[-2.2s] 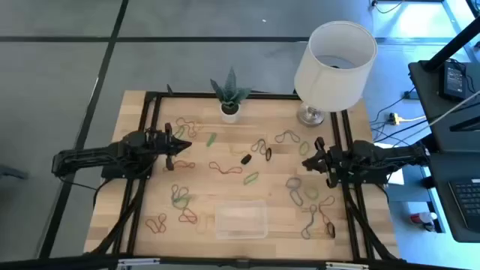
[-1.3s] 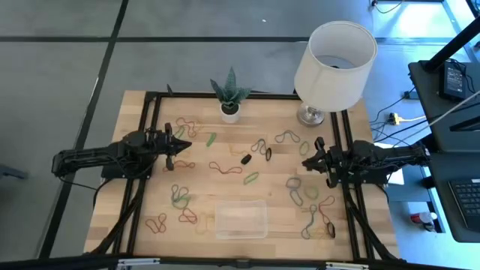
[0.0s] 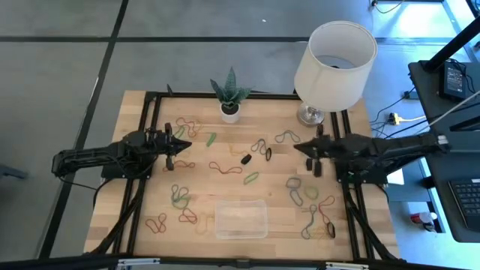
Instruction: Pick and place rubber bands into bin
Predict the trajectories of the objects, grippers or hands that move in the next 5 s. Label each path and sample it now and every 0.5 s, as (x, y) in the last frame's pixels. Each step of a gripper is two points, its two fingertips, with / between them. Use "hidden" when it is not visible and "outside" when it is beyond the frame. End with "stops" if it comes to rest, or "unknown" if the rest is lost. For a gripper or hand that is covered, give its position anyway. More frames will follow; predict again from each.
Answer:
black rubber band: (269, 154) hidden hidden hidden hidden hidden hidden hidden hidden (242, 223) (242, 223)
robot's right gripper: (293, 146)/(293, 146) (275, 142)/(276, 141) (269, 152)/(276, 149) (271, 154)/(272, 153) (256, 178)/(256, 178) (235, 215)/(235, 215) (240, 222)/(240, 222) (240, 224)/(240, 220) (245, 219)/(245, 212) (273, 191)/(274, 187) (295, 182)/(295, 179)

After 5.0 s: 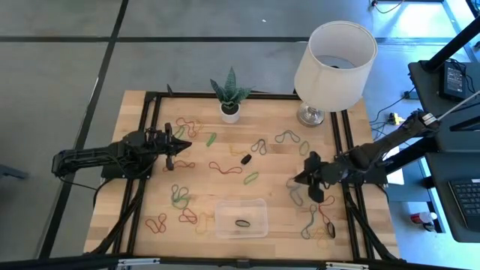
robot's left gripper: (192, 144)/(192, 144) (192, 142)/(192, 142) (191, 136)/(191, 137) (195, 140)/(195, 140) (200, 154)/(200, 154) (191, 161)/(192, 167) (187, 163)/(187, 169) (189, 164)/(189, 164) (212, 173)/(212, 173) (245, 211)/(245, 211) (236, 220)/(236, 222)
robot's right gripper: (295, 182)/(295, 180) (292, 171)/(292, 170) (289, 160)/(289, 159) (288, 154)/(288, 154) (288, 159)/(288, 158) (291, 162)/(291, 162) (291, 162)/(291, 162) (291, 162)/(291, 162) (295, 167)/(295, 167) (299, 172)/(299, 172) (300, 174)/(300, 174)

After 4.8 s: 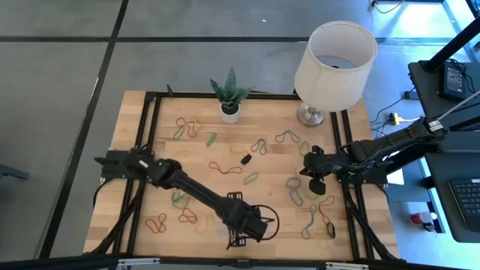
robot's left gripper: (237, 220)/(237, 220) (236, 209)/(237, 216) (238, 175)/(238, 175) (218, 166)/(218, 166) (197, 159)/(197, 159) (194, 158)/(194, 158) (194, 158)/(194, 158) (194, 158)/(194, 158) (194, 160)/(194, 160) (193, 165)/(193, 165) (191, 185)/(191, 185)
robot's right gripper: (300, 174)/(300, 174) (300, 174)/(300, 174) (294, 175)/(294, 174) (279, 172)/(279, 172) (260, 164)/(260, 163) (252, 172)/(252, 168) (252, 176)/(253, 170) (254, 177)/(254, 173) (253, 172)/(253, 171) (252, 201)/(252, 201) (249, 216)/(249, 216)

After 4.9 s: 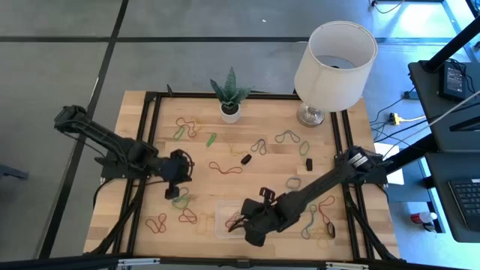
robot's left gripper: (192, 181)/(192, 181) (188, 191)/(188, 192) (189, 192)/(189, 192) (191, 187)/(191, 187) (197, 185)/(197, 185) (209, 203)/(209, 203) (210, 211)/(210, 218) (207, 213)/(207, 216) (194, 210)/(194, 210) (216, 205)/(216, 205) (240, 209)/(240, 209)
robot's right gripper: (250, 216)/(250, 216) (251, 221)/(251, 220) (250, 223)/(253, 215) (261, 196)/(263, 189) (279, 177)/(279, 176) (290, 175)/(291, 175) (292, 179)/(292, 179) stops

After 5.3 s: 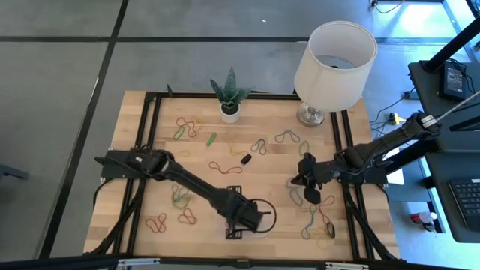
robot's left gripper: (237, 213)/(237, 214) (236, 208)/(237, 215) (231, 184)/(231, 184) (214, 167)/(214, 167) (198, 157)/(198, 158) (197, 157)/(197, 157) (197, 157)/(197, 157) (197, 157)/(197, 157) (196, 161)/(196, 161) (191, 162)/(191, 162) (191, 162)/(191, 162)
robot's right gripper: (291, 184)/(291, 183) (292, 185)/(292, 184) (291, 185)/(291, 184) (287, 175)/(287, 174) (285, 163)/(285, 163) (294, 177)/(297, 175) (294, 180)/(297, 177) (296, 181)/(297, 181) (301, 184)/(301, 184) (268, 194)/(268, 194) (243, 216)/(243, 216)

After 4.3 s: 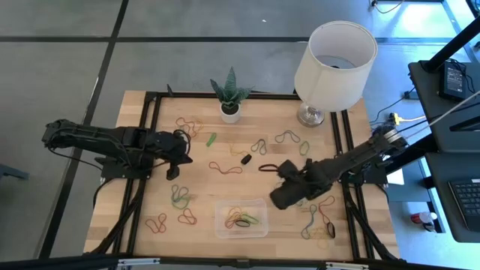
robot's left gripper: (193, 162)/(193, 162) (191, 162)/(191, 162) (191, 163)/(191, 163) (191, 163)/(191, 163) (191, 162)/(191, 163) (195, 161)/(195, 161) (198, 157)/(198, 157) (203, 150)/(203, 150) (190, 137)/(192, 139) (183, 129)/(187, 134) (186, 123)/(190, 126)
robot's right gripper: (286, 187)/(286, 187) (245, 208)/(245, 208) (253, 215)/(253, 215) (251, 216)/(255, 214) (254, 216)/(259, 212) (252, 198)/(252, 198) (262, 180)/(262, 180) (291, 171)/(291, 171) (298, 170)/(298, 170) (295, 162)/(295, 162) (295, 162)/(295, 161)

